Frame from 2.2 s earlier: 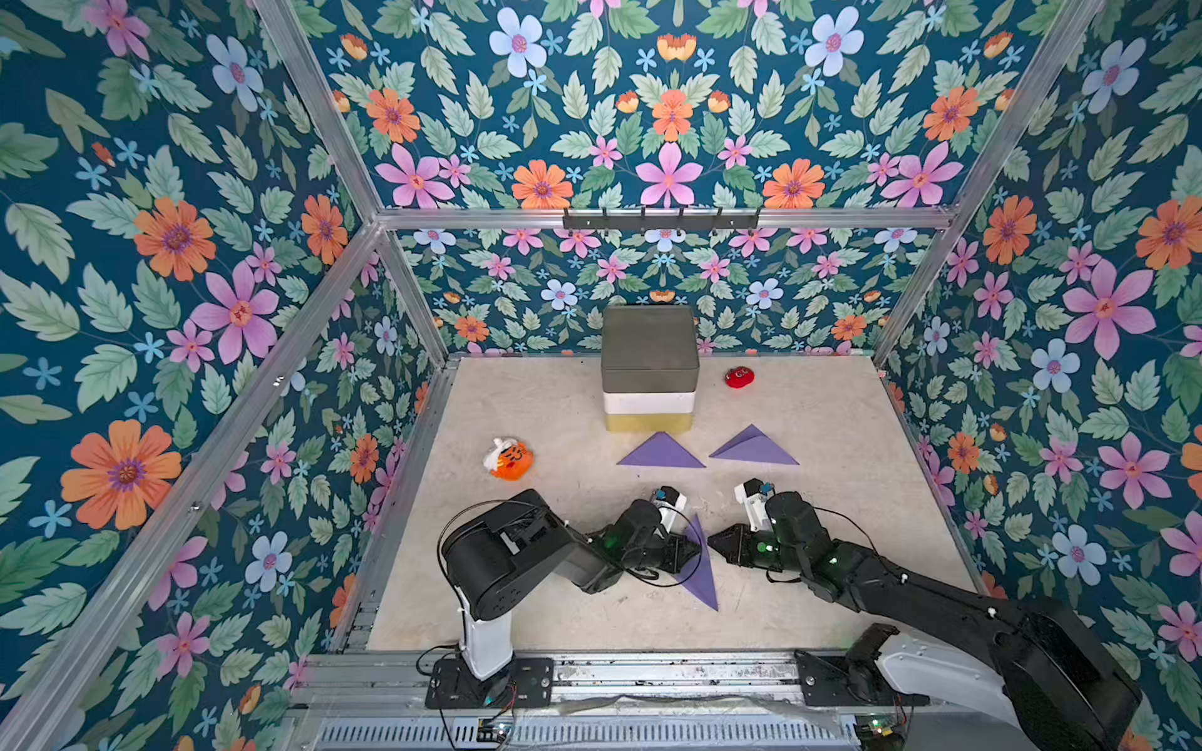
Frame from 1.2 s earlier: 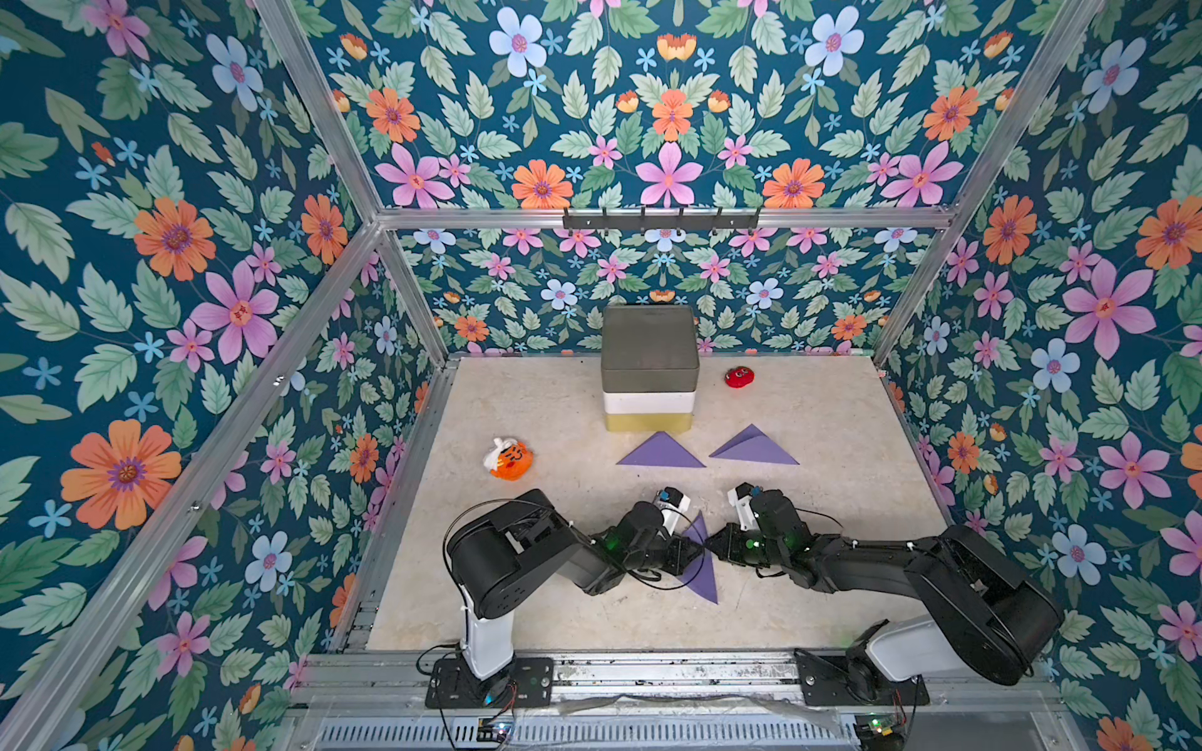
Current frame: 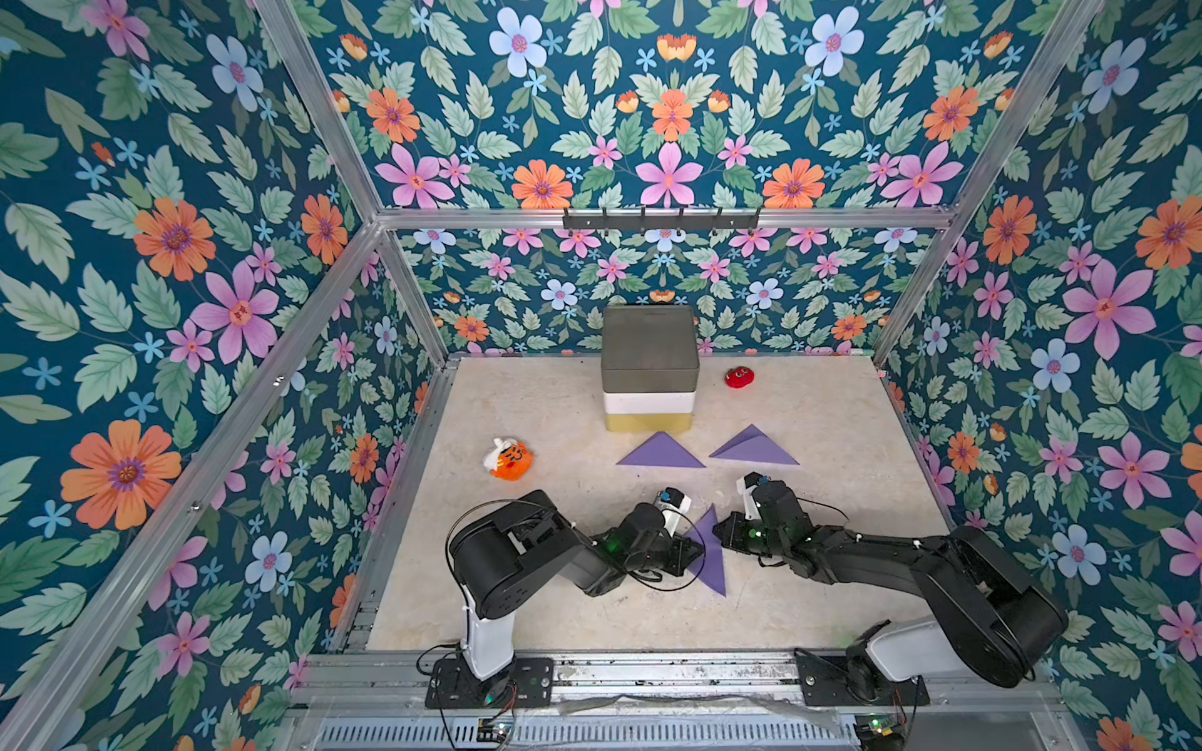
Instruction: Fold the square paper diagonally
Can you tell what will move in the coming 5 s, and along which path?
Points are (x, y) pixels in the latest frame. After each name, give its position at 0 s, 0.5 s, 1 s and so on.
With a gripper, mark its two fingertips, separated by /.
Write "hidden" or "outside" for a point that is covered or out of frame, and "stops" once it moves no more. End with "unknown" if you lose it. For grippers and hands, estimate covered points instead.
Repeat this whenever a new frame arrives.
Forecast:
right gripper: (712, 526)/(714, 533) (717, 516)/(719, 524) (714, 516)/(716, 524) (717, 509)/(719, 516) (720, 501)/(722, 509) (723, 494)/(725, 501) (734, 492)/(736, 499) (721, 505)/(723, 511) (721, 502)/(723, 508) (720, 498)/(722, 503) (718, 489)/(720, 495)

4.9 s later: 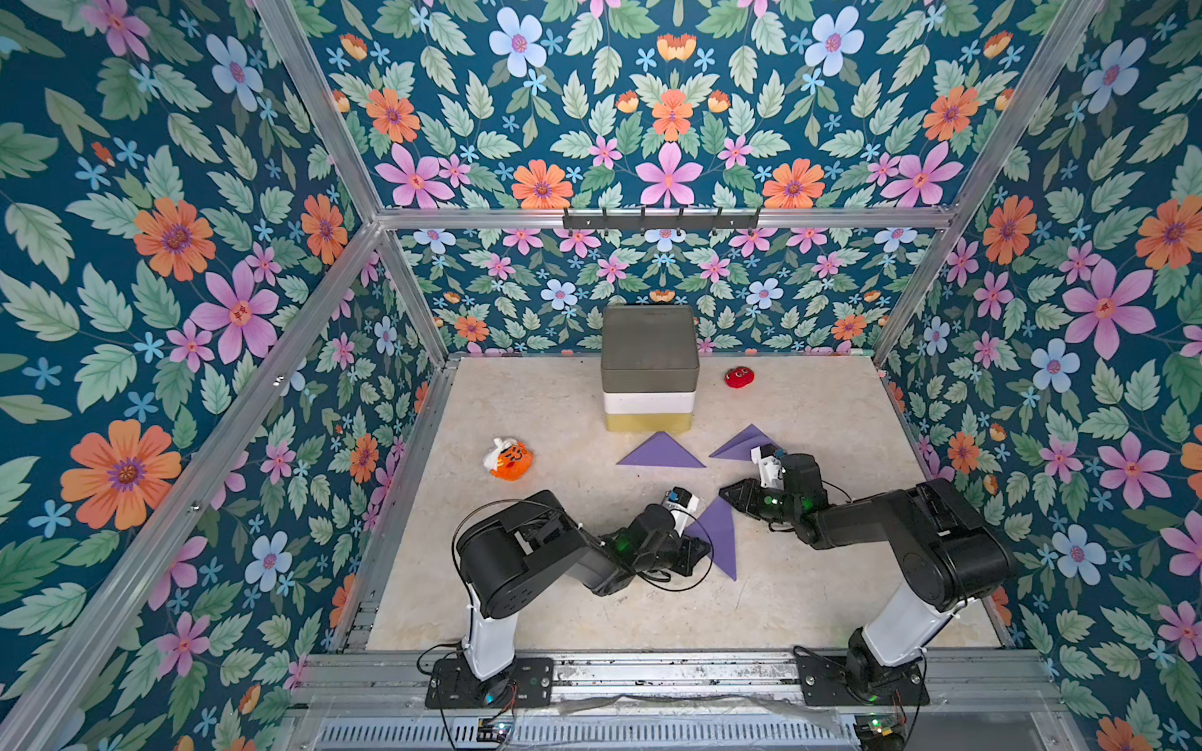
right gripper: (717, 490)/(719, 496) (719, 486)/(721, 492) (725, 528)/(727, 533) (725, 539)/(727, 544) (728, 544)/(730, 549) (726, 543)/(728, 549) (726, 549)/(728, 554) (728, 556)/(729, 561) (729, 564)/(731, 569) stops

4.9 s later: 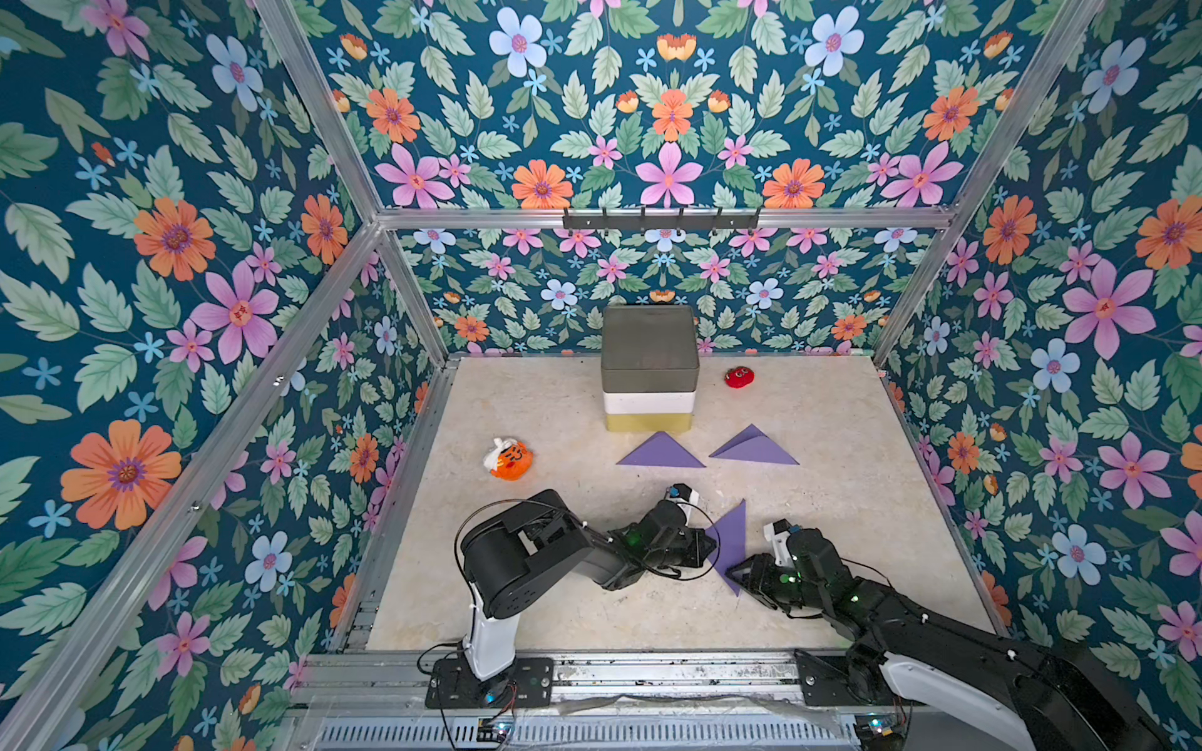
folded purple paper: (729, 544) (729, 545) (729, 546) (729, 546) (727, 552) (729, 531) (731, 509) (732, 493) stops
left gripper: (717, 541)/(714, 550) (718, 541)/(715, 550) (719, 541)/(716, 550) (719, 541)/(716, 550) (719, 544)/(716, 554) (693, 536)/(689, 546) (667, 528)/(663, 539) (645, 521)/(641, 532) (638, 516)/(637, 528) (628, 512)/(629, 523) (605, 509)/(607, 520)
right gripper: (725, 569)/(727, 575) (725, 572)/(727, 577) (725, 575)/(727, 580) (736, 546)/(738, 552) (738, 546)/(740, 554) (738, 528)/(743, 533) (738, 510)/(745, 512) (738, 498)/(747, 497) (737, 510)/(744, 506) (732, 520)/(738, 513) (714, 522)/(719, 514)

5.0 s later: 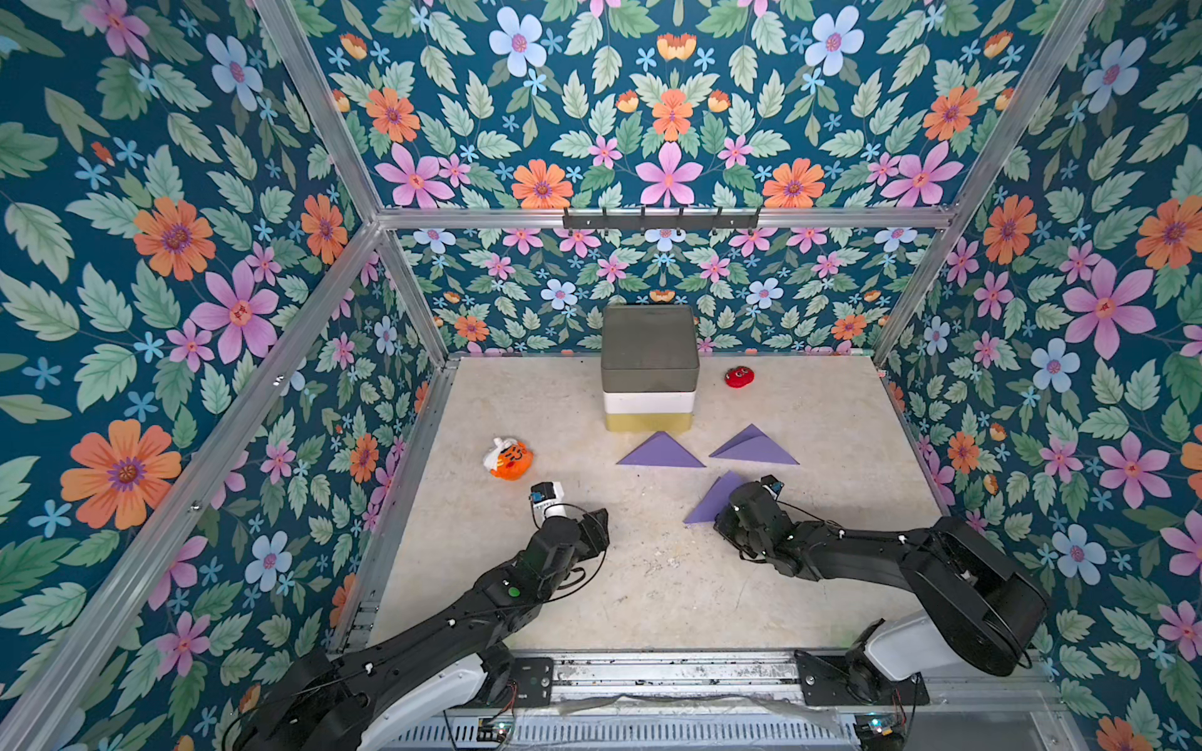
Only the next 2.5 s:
left gripper: (605, 509)/(607, 520) (599, 498)/(603, 509) (492, 492)/(545, 477) (483, 481)/(536, 468) (475, 469)/(527, 459) (468, 460)/(520, 452)
right gripper: (714, 522)/(719, 514) (714, 488)/(723, 484) (809, 451)/(793, 490) (818, 451)/(802, 489) (827, 451)/(811, 487) (834, 451)/(819, 486)

